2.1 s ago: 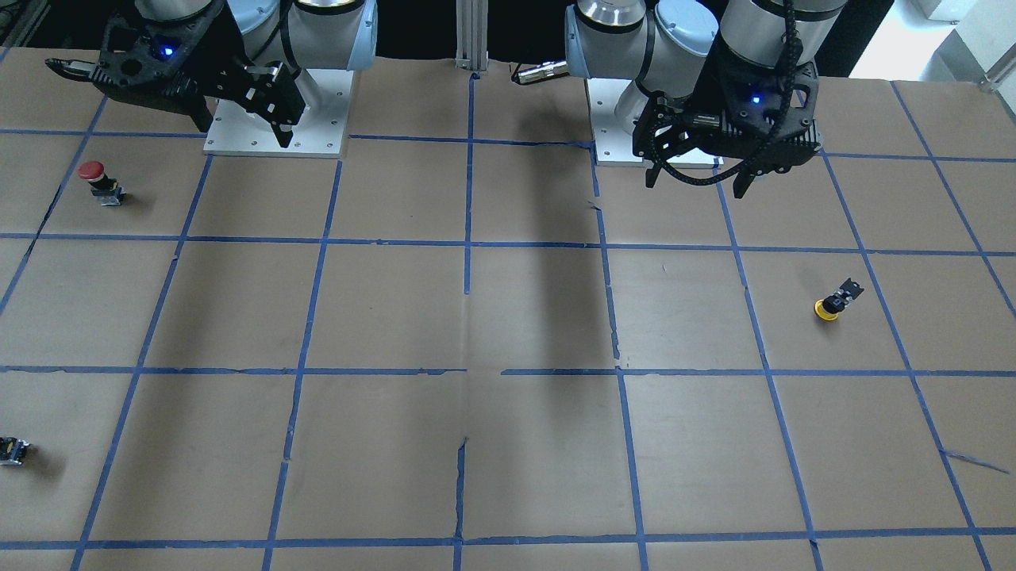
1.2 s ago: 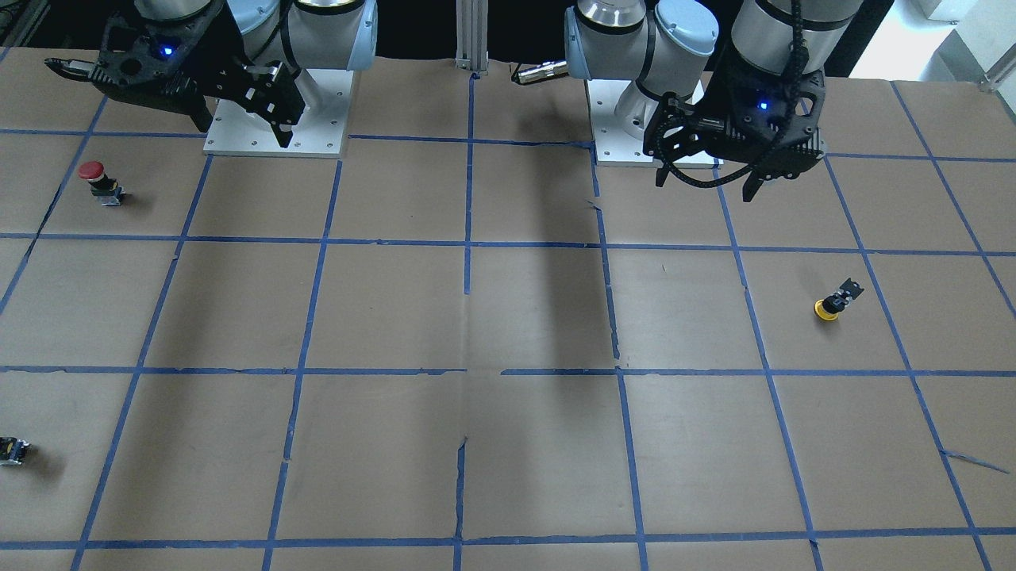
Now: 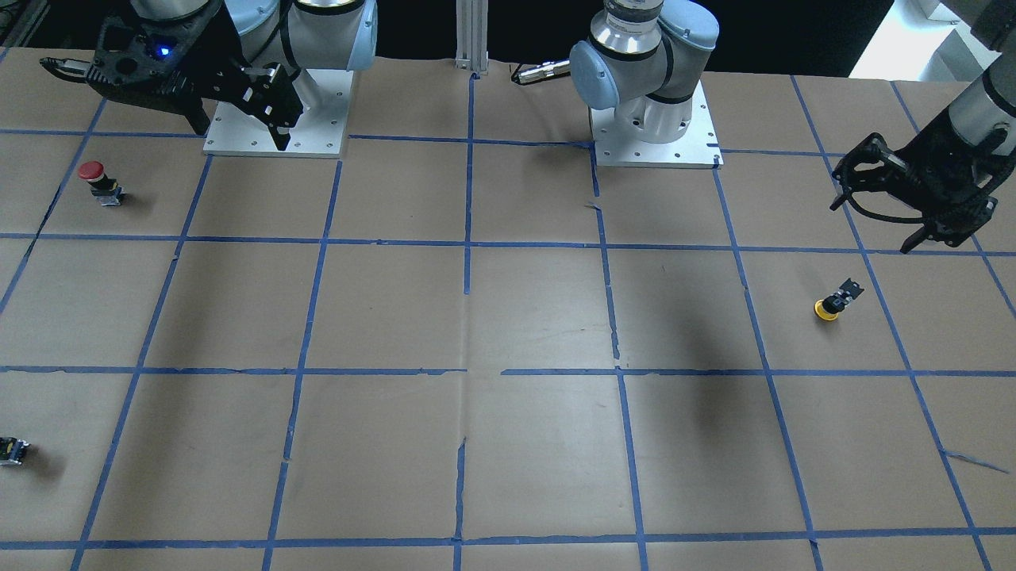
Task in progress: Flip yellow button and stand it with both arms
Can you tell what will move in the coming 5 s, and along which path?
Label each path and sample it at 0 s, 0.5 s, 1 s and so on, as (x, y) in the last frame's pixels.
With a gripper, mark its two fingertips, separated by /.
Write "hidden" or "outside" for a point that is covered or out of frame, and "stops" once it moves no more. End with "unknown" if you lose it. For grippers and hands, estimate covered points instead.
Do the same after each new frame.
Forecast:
yellow push button: (838, 300) (838, 300) (838, 300) (838, 300) (838, 300) (839, 299) (839, 298) (840, 297) (764, 278) (672, 256) (587, 205)
robot's left gripper: (900, 246)/(836, 209) (906, 271)/(850, 236) (889, 286)/(844, 246) (881, 297)/(837, 258) (874, 304)/(831, 268) (868, 304)/(830, 273) (861, 301)/(832, 278) (859, 294)/(842, 282) (820, 287)/(802, 274) (725, 264)/(708, 244) (588, 207)/(575, 178)
robot's right gripper: (282, 144)/(209, 131) (279, 146)/(206, 133) (277, 148)/(204, 134) (277, 148)/(204, 134) (276, 148)/(203, 134) (276, 148)/(203, 134) (277, 144)/(205, 130) (283, 140)/(214, 122) (320, 143)/(269, 118) (340, 144)/(305, 117) (334, 134)/(322, 103)

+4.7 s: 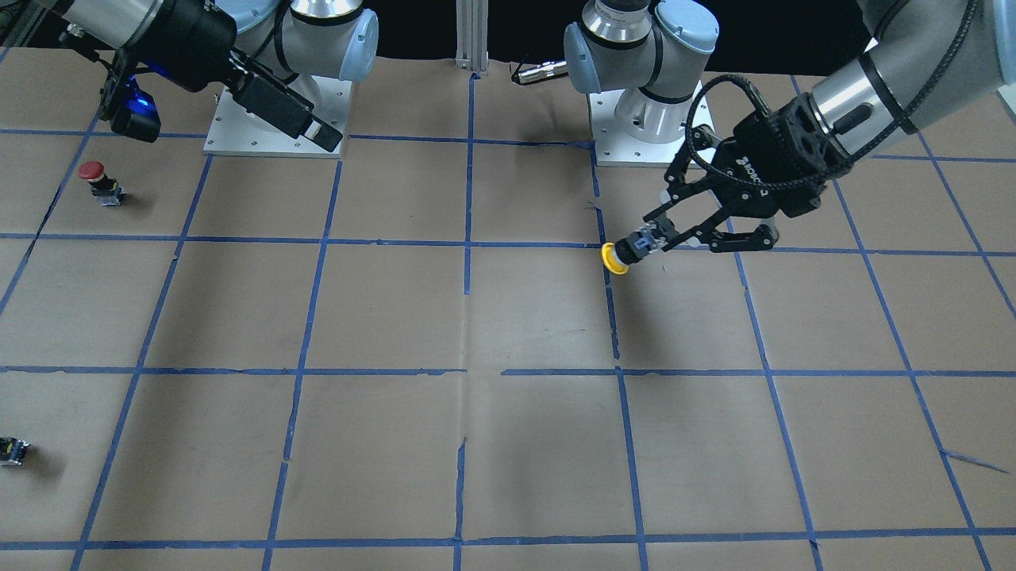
yellow push button: (635, 247) (556, 177) (477, 107) (422, 53) (402, 27) (398, 19) (394, 12) (393, 10) (392, 8) (382, 13) (372, 18)
robot's left gripper: (669, 247)/(653, 224) (538, 166)/(527, 133) (493, 111)/(482, 73) (452, 62)/(440, 23) (431, 29)/outside (426, 21)/outside (426, 19)/outside (426, 19)/outside (425, 15)/outside (425, 12)/outside (435, 22)/outside
robot's right gripper: (336, 141)/(311, 113) (325, 136)/(322, 100) (295, 133)/(310, 86) (300, 108)/(324, 55) (308, 76)/(335, 22) (339, 56)/(362, 1) (336, 37)/outside (333, 28)/outside (344, 23)/outside (351, 11)/outside (349, 14)/outside

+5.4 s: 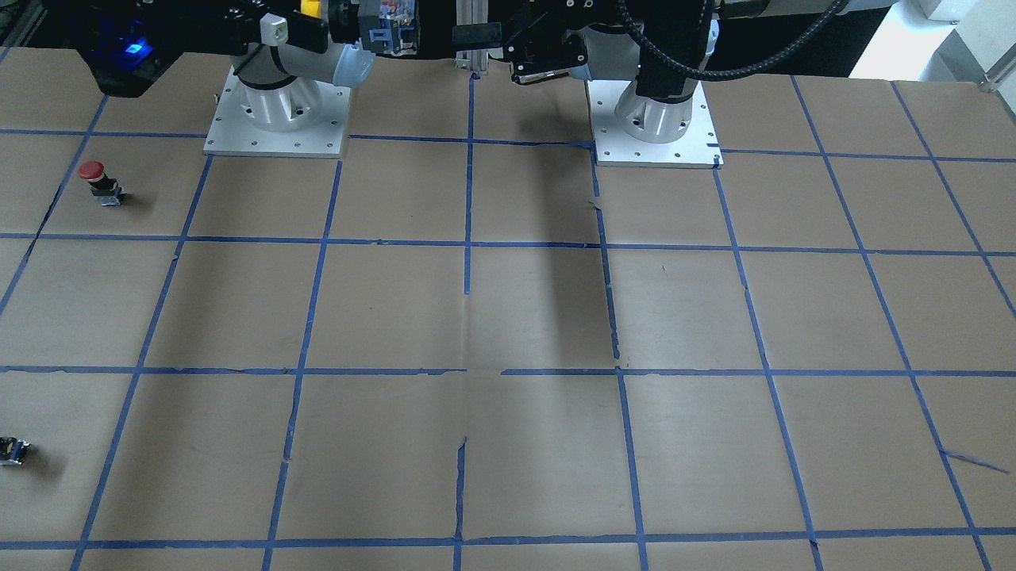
yellow push button: (364, 22) (313, 104) (257, 138) (161, 201) (105, 242) (73, 268) (49, 290) (53, 296) (57, 303) (62, 302) (66, 302)
robot's left gripper: (449, 39)/outside (465, 56)/outside (527, 122)/(478, 48) (626, 165)/(558, 130) (731, 174)/(651, 163) (757, 179)/(675, 175) stops
robot's right gripper: (323, 37)/(340, 12) (281, 112)/(292, 94) (238, 145)/(224, 137) (163, 194)/(136, 195) (115, 243)/(86, 246) (74, 273)/(46, 277) (64, 285)/(38, 289) (63, 292)/(38, 297) (70, 296)/(45, 302) stops

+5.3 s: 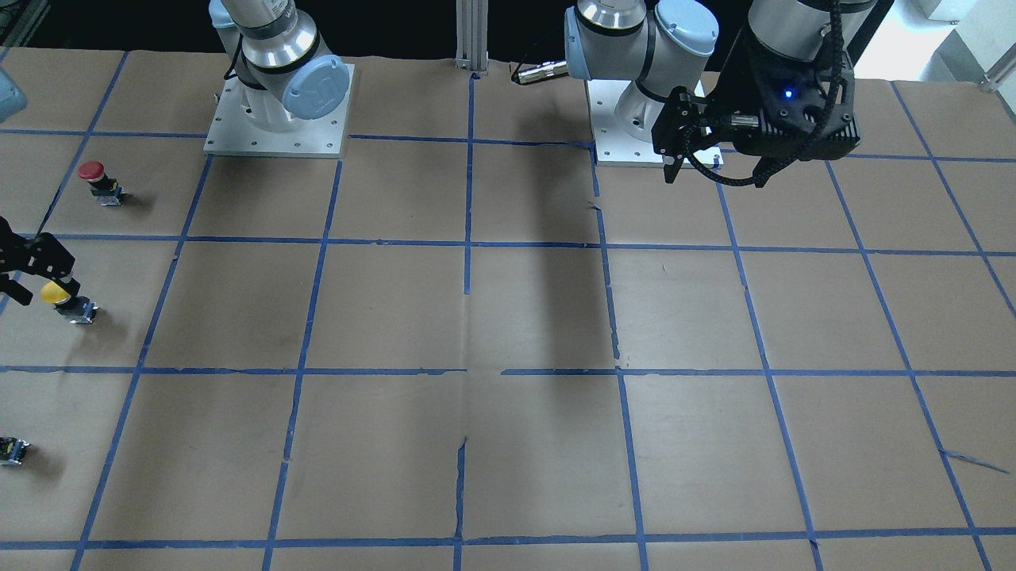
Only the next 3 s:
robot's right gripper: (79, 292)/(38, 301) (65, 269)/(4, 276) (104, 199)/(41, 195) (137, 149)/(70, 140) (246, 159)/(177, 151) (307, 150)/(235, 146) (287, 169)/(212, 163)

